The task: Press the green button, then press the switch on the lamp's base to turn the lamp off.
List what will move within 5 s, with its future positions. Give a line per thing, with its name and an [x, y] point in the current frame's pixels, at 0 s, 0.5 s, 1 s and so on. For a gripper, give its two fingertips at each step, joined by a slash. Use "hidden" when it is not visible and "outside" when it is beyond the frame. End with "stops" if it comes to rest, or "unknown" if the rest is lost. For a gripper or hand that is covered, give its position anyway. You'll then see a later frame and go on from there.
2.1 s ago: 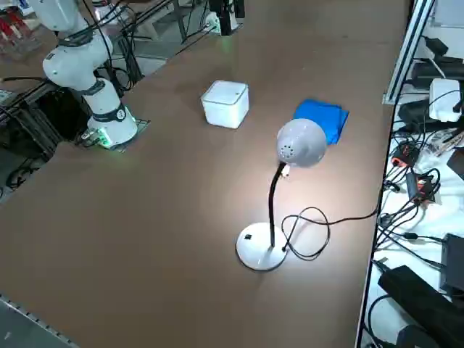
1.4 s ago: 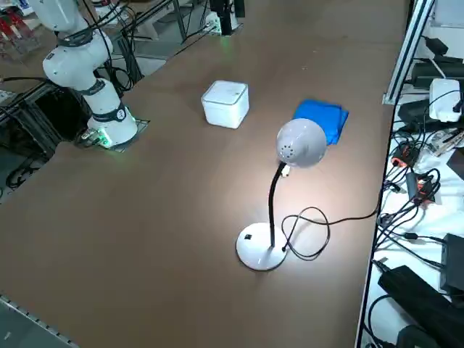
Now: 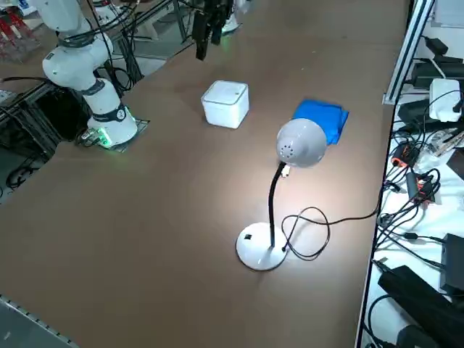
gripper: [202, 59]/[217, 45] [234, 90]/[240, 84] [270, 124]/[270, 123] [288, 143]/[288, 143] [290, 147]/[291, 147] [292, 150]/[292, 149] [292, 154]/[292, 154] stops

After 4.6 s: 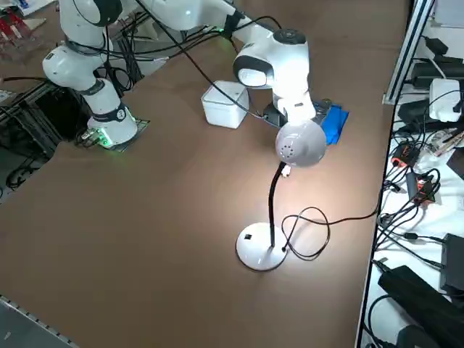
gripper: [293, 157]/[293, 157] [293, 156]/[293, 156] [293, 156]/[293, 156] [291, 155]/[291, 155] [290, 149]/[290, 149] [287, 119]/[287, 119] [249, 117]/[249, 117] [219, 148]/[220, 148] [216, 187]/[216, 187] [222, 213]/[222, 213] [230, 227]/[230, 226]

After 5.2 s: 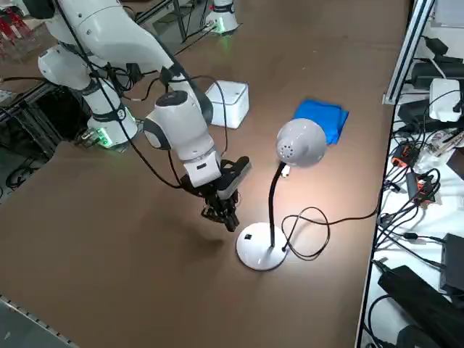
gripper: [234, 229]/[234, 228] [239, 227]/[239, 227] [247, 228]/[247, 228] [247, 231]/[248, 230] stops

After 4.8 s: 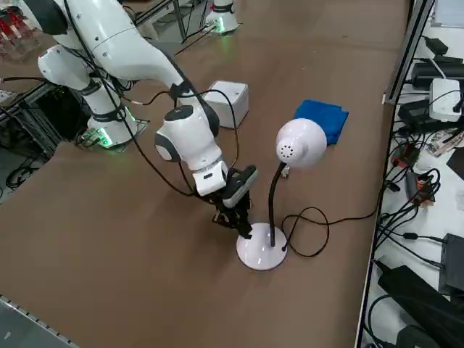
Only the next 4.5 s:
gripper: [247, 234]/[247, 234] [250, 230]/[250, 230] [231, 211]/[232, 210] [214, 169]/[217, 166] [202, 118]/[217, 102] [201, 54]/[217, 39] [214, 51]/[229, 34] [218, 36]/[230, 21] [209, 32]/[221, 17] [209, 33]/[221, 18]

